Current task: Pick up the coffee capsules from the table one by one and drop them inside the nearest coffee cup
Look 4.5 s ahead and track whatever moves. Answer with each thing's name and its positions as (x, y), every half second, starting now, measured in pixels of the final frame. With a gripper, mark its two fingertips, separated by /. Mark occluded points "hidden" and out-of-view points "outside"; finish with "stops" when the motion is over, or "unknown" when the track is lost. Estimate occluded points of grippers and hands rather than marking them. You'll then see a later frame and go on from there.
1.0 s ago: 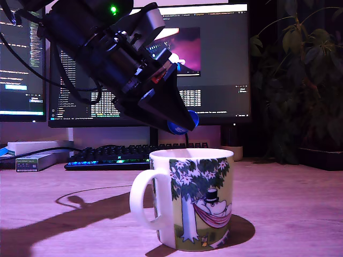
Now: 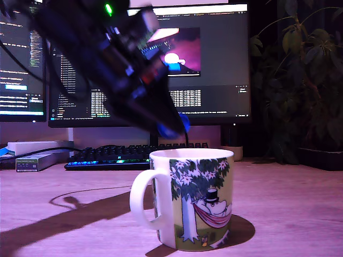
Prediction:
blue coffee capsule: (173, 125) (160, 109) (161, 97) (160, 111) (162, 106) (178, 114) (184, 129) (185, 129) hidden hidden
gripper: (167, 132)/(181, 127) (156, 124)/(170, 118) (157, 108)/(171, 101) (155, 124)/(169, 118) (149, 124)/(163, 120) (171, 131)/(187, 127) (174, 140)/(192, 137) (175, 140)/(192, 137) (172, 140)/(194, 137) (176, 137)/(202, 132)

